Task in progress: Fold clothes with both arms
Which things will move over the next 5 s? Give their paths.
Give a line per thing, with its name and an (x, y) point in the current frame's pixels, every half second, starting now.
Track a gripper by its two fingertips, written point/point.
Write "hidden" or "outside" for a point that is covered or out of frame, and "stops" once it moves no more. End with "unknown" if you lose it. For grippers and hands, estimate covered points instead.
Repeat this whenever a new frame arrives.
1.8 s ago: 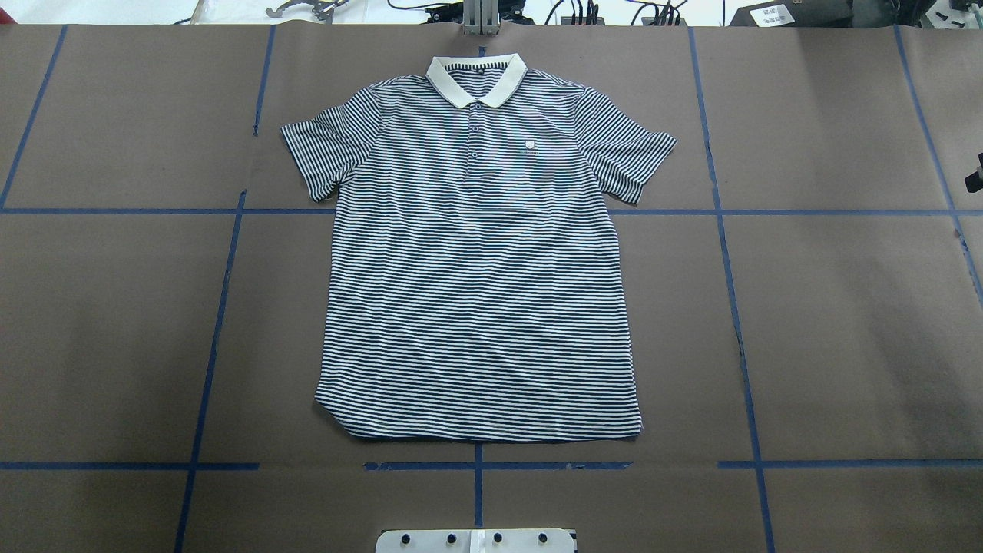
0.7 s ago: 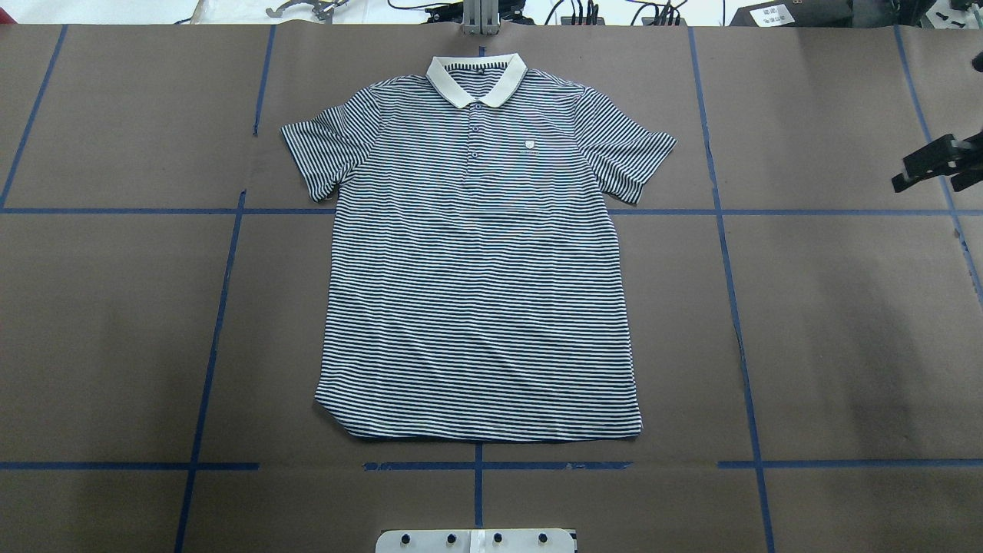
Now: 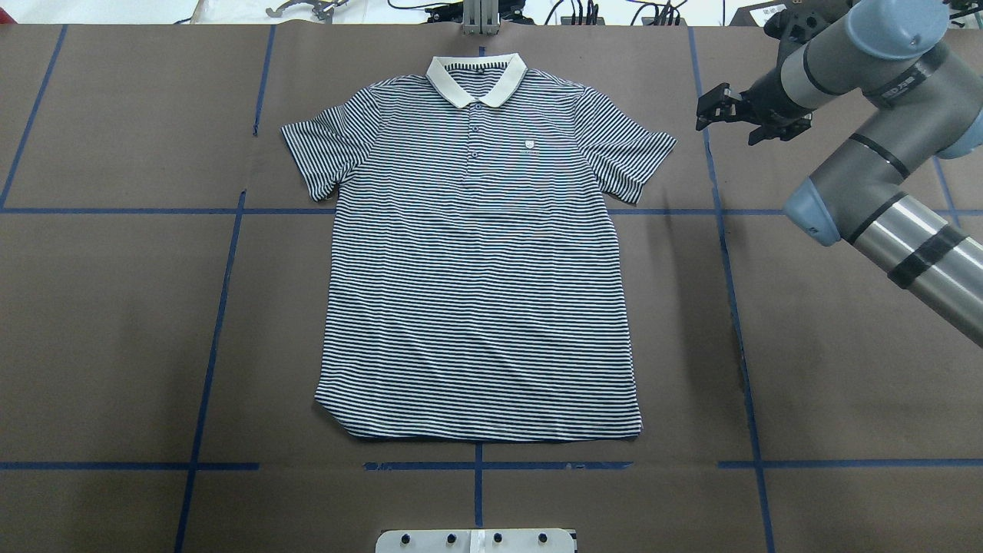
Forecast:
robot's left gripper: outside outside outside outside outside outside outside outside (30, 123)/(73, 129) (166, 99)/(217, 99) (242, 115)/(279, 115)
robot's right gripper: (698, 126)/(746, 140) (671, 123)/(711, 139) (658, 139)/(695, 151) (650, 138)/(680, 147) (655, 138)/(657, 138) (590, 138)/(592, 138) (543, 132)/(545, 132) (536, 123)/(564, 130) (568, 134)/(617, 148) (606, 134)/(654, 152) (639, 156)/(685, 174)

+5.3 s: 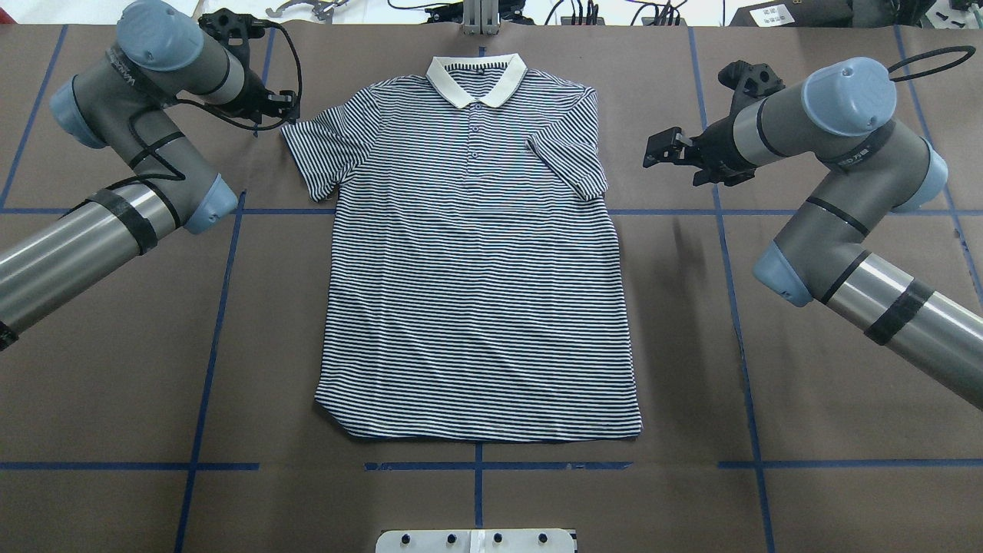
robot's left gripper: (263, 120)/(296, 121) (272, 130)/(300, 131) (286, 131)/(296, 132) (321, 120)/(322, 120) (375, 135)/(376, 135) (393, 124)/(393, 124) (398, 119)/(400, 119) (385, 127)/(420, 124) (354, 164)/(389, 161) (351, 174)/(388, 172) (354, 184)/(391, 182)
robot's right gripper: (646, 162)/(691, 179) (643, 160)/(688, 177) (640, 158)/(686, 176) (639, 157)/(685, 174) (638, 159)/(684, 176) (638, 161)/(684, 177) (633, 162)/(678, 178) (595, 190)/(640, 213) (552, 291)/(600, 317) (565, 357)/(612, 384) (597, 394)/(644, 423)

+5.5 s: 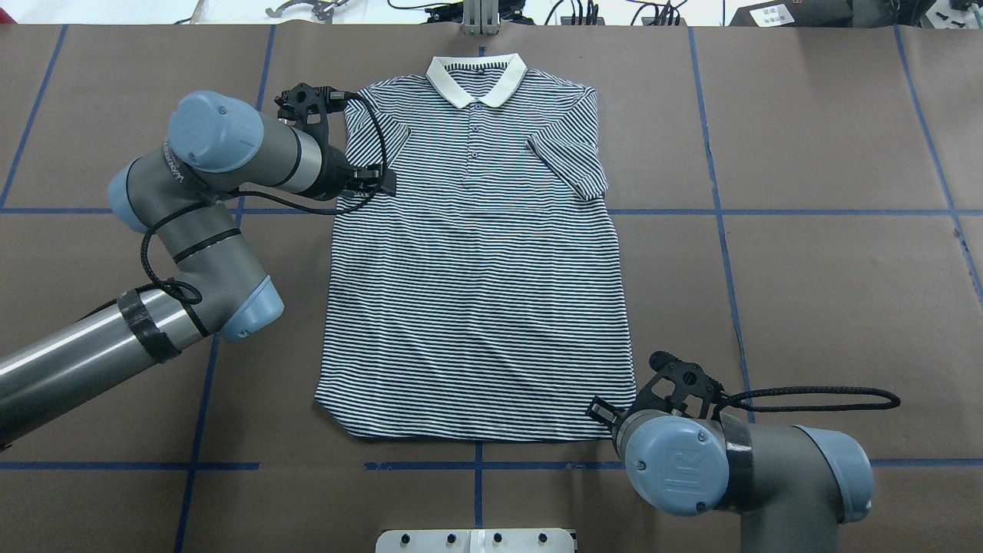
striped polo shirt: (476, 261) (476, 261) (476, 261) (476, 261) (476, 261) (476, 261) (476, 263) (477, 280) (477, 298) (475, 292) (476, 234)
robot's left gripper: (356, 191)/(394, 190) (357, 194)/(395, 192) (358, 194)/(396, 192) (361, 233)/(401, 226) (322, 351)/(365, 341) (315, 395)/(357, 384) (319, 409)/(358, 399) (344, 410)/(344, 410) (349, 439)/(350, 439) (352, 433)/(353, 433) (356, 260)/(357, 260)
robot's right gripper: (609, 414)/(651, 440) (611, 417)/(649, 440) (626, 424)/(634, 429) (625, 424)/(626, 424) (622, 424)/(623, 424) (622, 423)/(622, 424) (622, 423)/(623, 424) (621, 422)/(622, 423) (635, 448)/(636, 448) (641, 394)/(642, 395) (627, 257)/(628, 258)

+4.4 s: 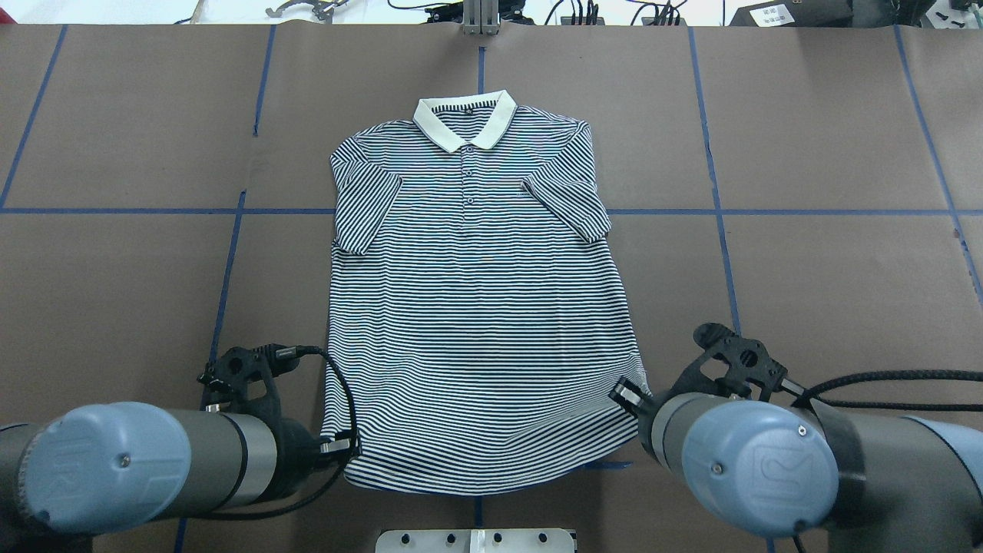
striped polo shirt: (475, 300) (476, 241) (469, 208) (464, 198) stops
robot's left gripper: (349, 447)/(349, 446) (360, 278)/(361, 278) (346, 171)/(347, 171) (337, 147)/(338, 147) (343, 144)/(343, 144) (341, 144)/(352, 142) (338, 144)/(368, 139) stops
robot's right gripper: (644, 410)/(646, 411) (629, 272)/(630, 272) (600, 180)/(601, 180) (599, 142)/(600, 143) (593, 132)/(594, 133) (588, 129)/(595, 134) (587, 141)/(620, 163) (588, 217)/(625, 244) (581, 239)/(616, 265) (583, 253)/(609, 272) (599, 275)/(600, 276)

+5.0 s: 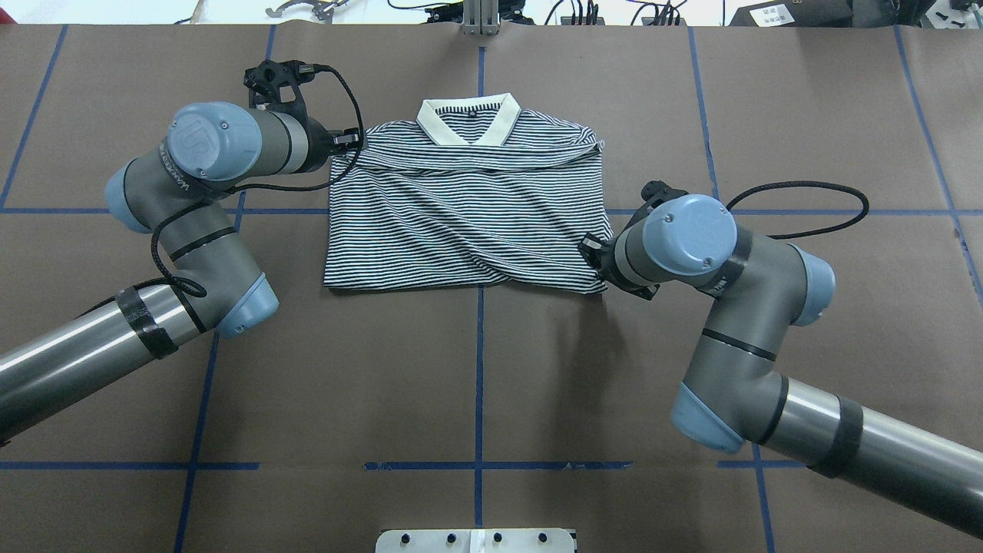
striped polo shirt: (468, 200) (524, 280) (565, 367) (568, 373) (568, 373) (568, 373) (568, 373) (552, 357) (479, 314) (424, 249) (424, 250)
robot's left gripper: (332, 148)/(363, 143) (344, 143)/(375, 138) (355, 187)/(388, 178) (354, 309)/(391, 296) (374, 365)/(411, 354) (379, 373)/(405, 366) (383, 371)/(396, 367) (369, 323)/(370, 323) (350, 175)/(351, 175) (351, 95)/(352, 95) (304, 126)/(327, 124)
robot's right gripper: (601, 279)/(602, 280) (635, 411)/(636, 412) (672, 524)/(689, 532) (672, 382)/(726, 419) (678, 313)/(730, 354) (677, 312)/(730, 352) (676, 312)/(728, 352) (671, 310)/(723, 350) (668, 304)/(720, 345) (645, 290)/(696, 330) (567, 266)/(616, 303)

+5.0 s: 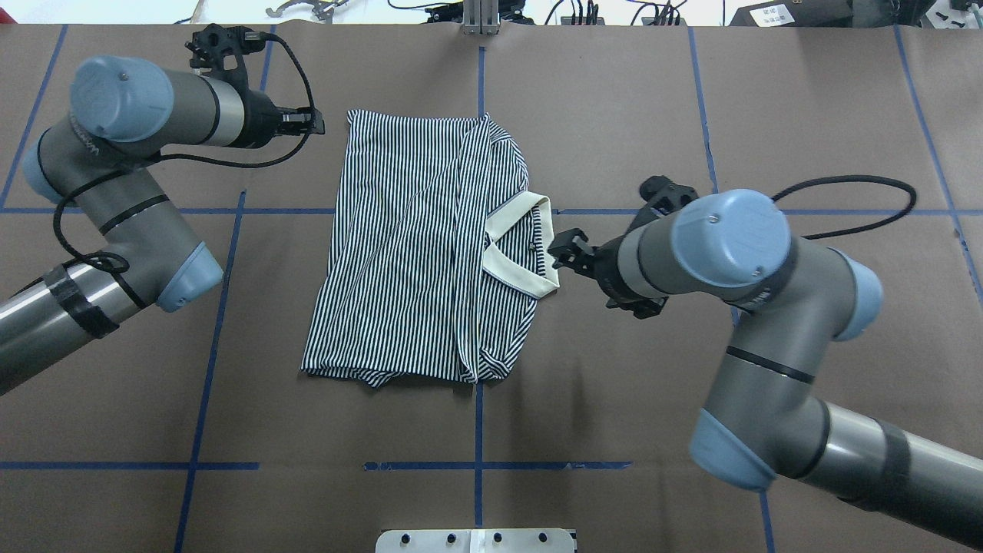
robot's left gripper: (303, 128)/(326, 126) (292, 141)/(315, 140) (288, 148)/(313, 146) (289, 151)/(313, 150) stops
robot's right gripper: (561, 266)/(611, 301) (474, 291)/(532, 307) (445, 337)/(504, 335) (445, 349)/(501, 342) (485, 352)/(541, 341) (562, 355)/(620, 339) (485, 322)/(541, 309) (456, 321)/(510, 308) (467, 329)/(521, 316) (514, 321)/(568, 308) (596, 331)/(653, 313)

